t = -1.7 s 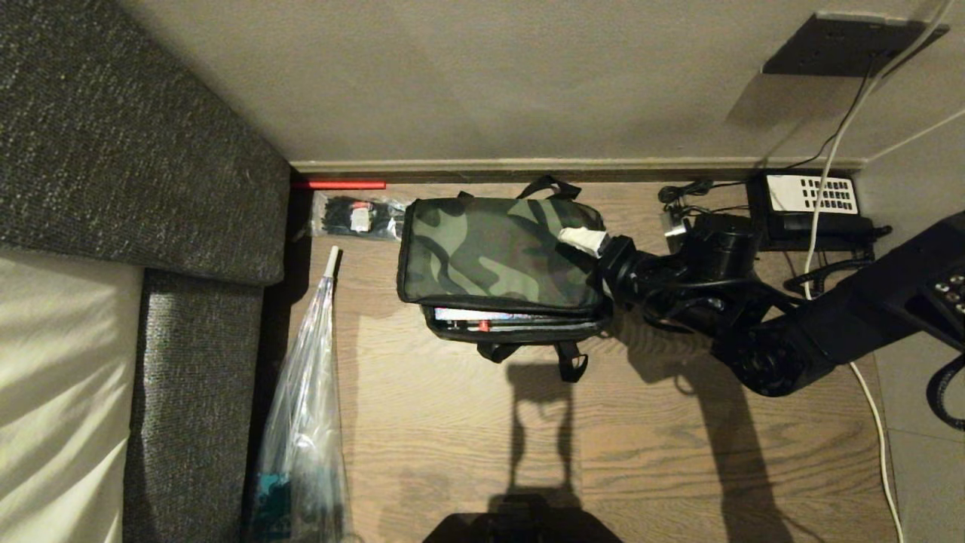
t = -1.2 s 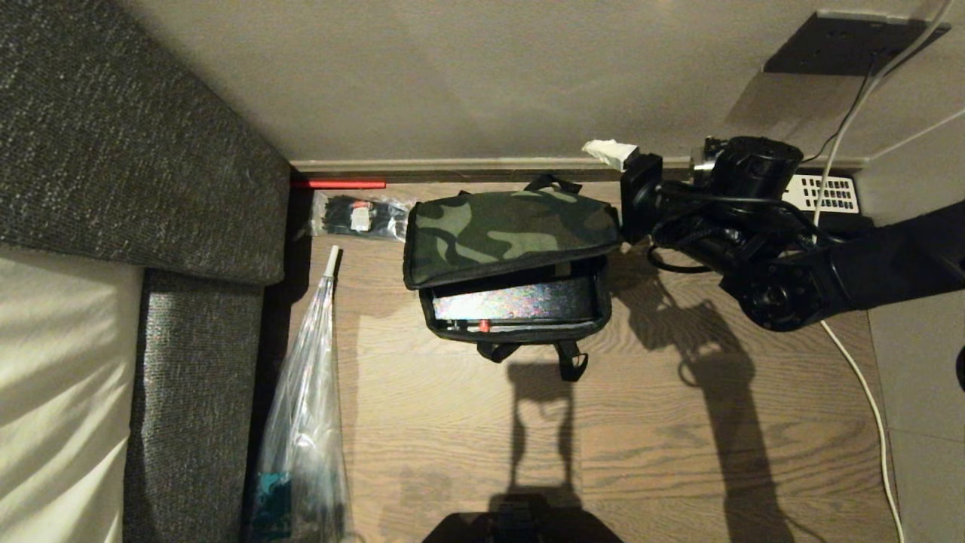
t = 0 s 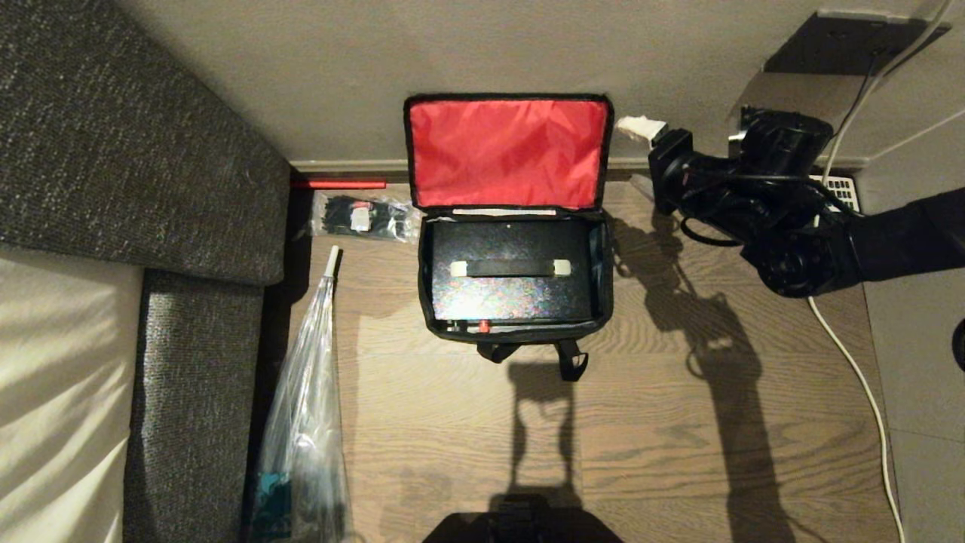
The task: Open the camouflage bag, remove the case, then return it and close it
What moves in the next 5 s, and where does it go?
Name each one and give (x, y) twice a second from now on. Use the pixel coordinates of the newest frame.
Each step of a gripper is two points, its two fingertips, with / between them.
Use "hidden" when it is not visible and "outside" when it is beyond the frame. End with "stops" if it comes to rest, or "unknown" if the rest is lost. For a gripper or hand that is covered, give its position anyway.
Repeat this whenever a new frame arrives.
camouflage bag with red lining: (511, 223) (511, 223) (511, 223) (511, 223) (511, 223) (511, 223) (511, 223) (511, 223) (511, 227) (513, 256) (514, 271)
black case with handle: (511, 275) (511, 275) (511, 275) (511, 275) (511, 275) (511, 275) (511, 275) (511, 275) (511, 278) (513, 307) (514, 321)
robot's right gripper: (614, 123)/(630, 175) (636, 234)/(643, 254) (798, 359)/(797, 360) outside outside outside stops

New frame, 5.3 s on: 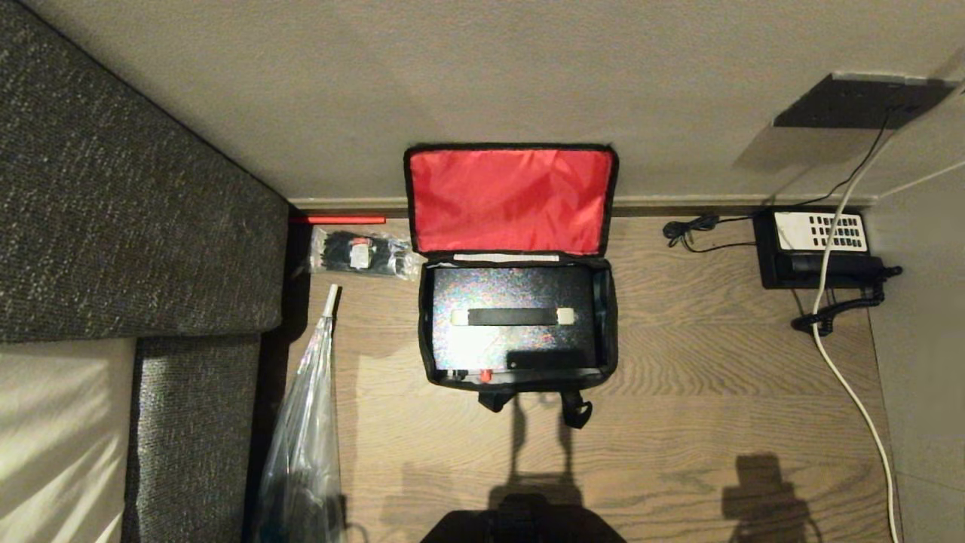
camouflage bag with red lining: (514, 271) (514, 273) (514, 275) (514, 277) (512, 291) (511, 312) (511, 324) (511, 320) (510, 311) stops
black case with handle: (514, 321) (513, 322) (513, 323) (513, 325) (512, 335) (511, 351) (511, 360) (511, 355) (510, 345) stops

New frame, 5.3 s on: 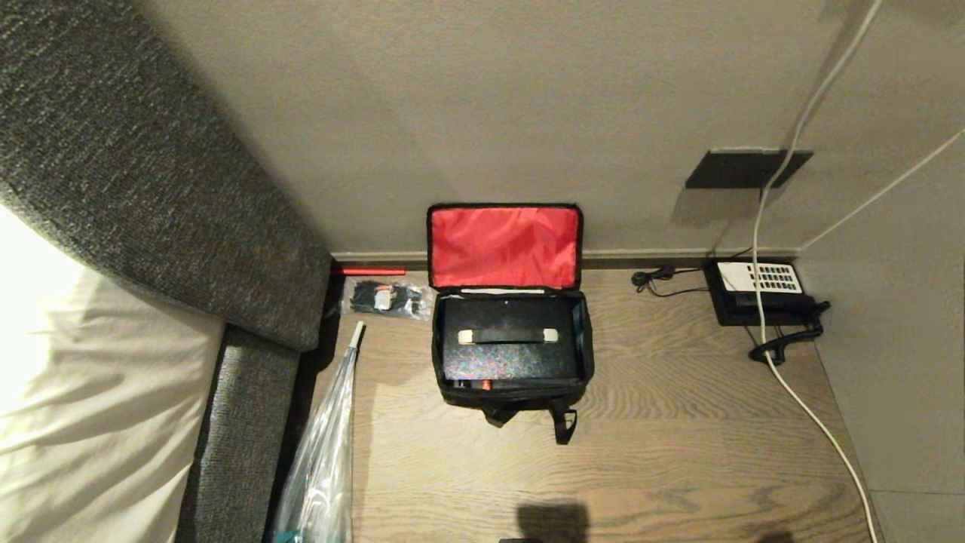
robot's right gripper: outside (736, 329)/(737, 329) (572, 307)/(574, 307) (541, 356)/(571, 338) (537, 337)/(560, 296) (539, 345)/(550, 301) (529, 347)/(544, 304) (525, 346)/(542, 305) (526, 352)/(543, 309) (521, 347)/(540, 302) (516, 346)/(535, 301)

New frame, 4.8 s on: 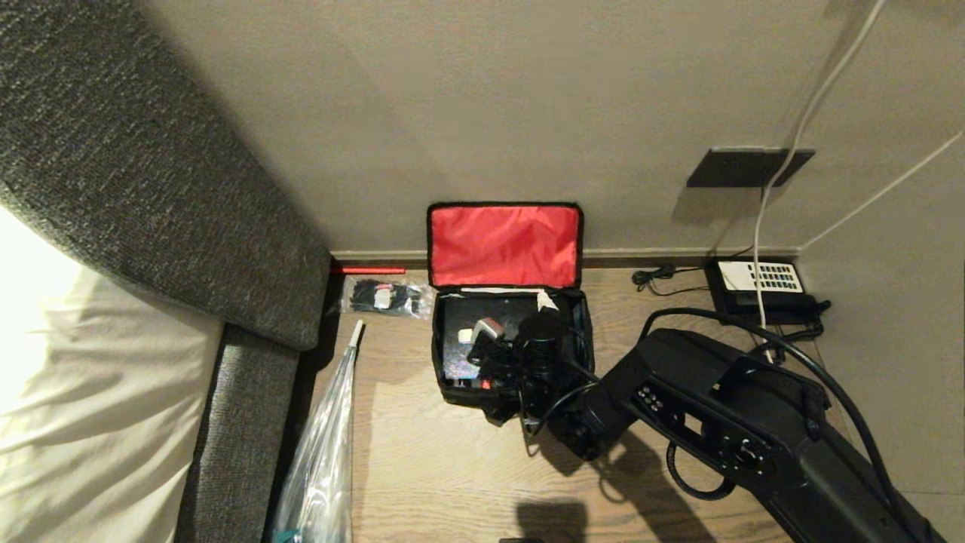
camouflage bag with red lining: (510, 309) (510, 309) (510, 308) (510, 304) (512, 301) (514, 299) (517, 296) (521, 295) stops
black case with handle: (510, 342) (510, 342) (510, 340) (513, 335) (516, 331) (520, 329) (523, 326) (523, 322) (521, 319) (518, 310) (517, 294)
robot's right gripper: (517, 343)/(537, 299) (518, 349)/(535, 306) (518, 329)/(533, 288) (525, 325)/(530, 284) (530, 313)/(537, 273) (530, 311)/(534, 286) (532, 299)/(532, 296) (541, 304)/(542, 301) (524, 297)/(525, 294) (523, 273)/(525, 270) (524, 256)/(526, 252)

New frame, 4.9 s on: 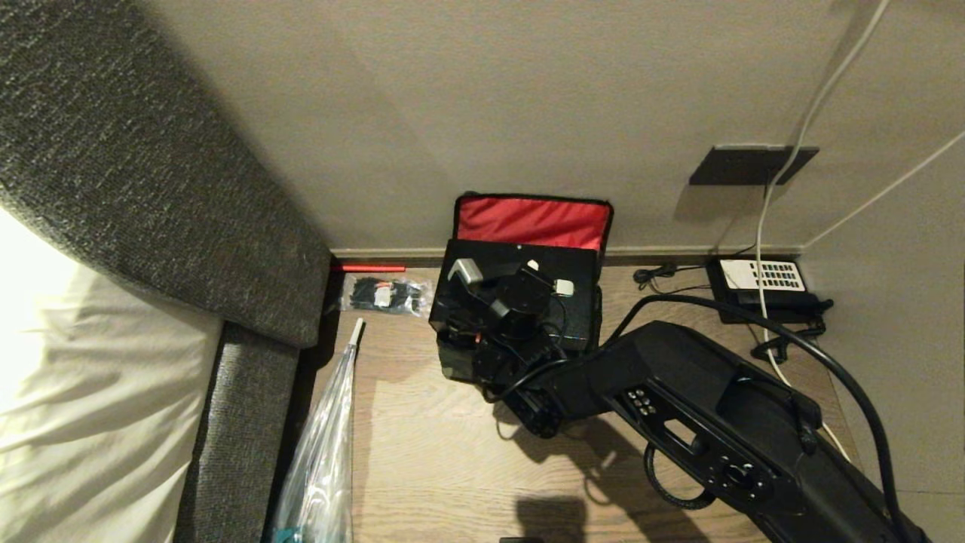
black case with handle: (516, 299) (521, 283) (540, 282) (586, 284) (666, 287) (709, 302) (721, 325) (700, 345) (688, 356) stops
robot's right gripper: (522, 260)/(525, 256) (527, 243)/(529, 239) (546, 238)/(549, 234) (598, 239)/(602, 235) (699, 236)/(704, 232) (779, 249)/(784, 245) (784, 287)/(789, 284) (742, 328)/(746, 325) (726, 340)/(731, 336) (715, 373)/(743, 348) (767, 338)/(769, 337)

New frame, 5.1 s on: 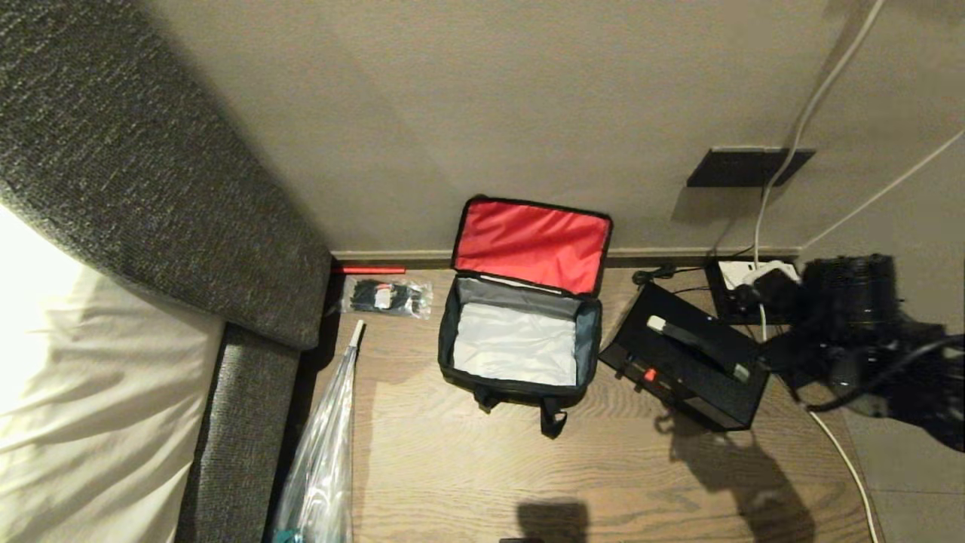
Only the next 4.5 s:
robot's right gripper: (807, 332)/(809, 331) outside outside outside stops

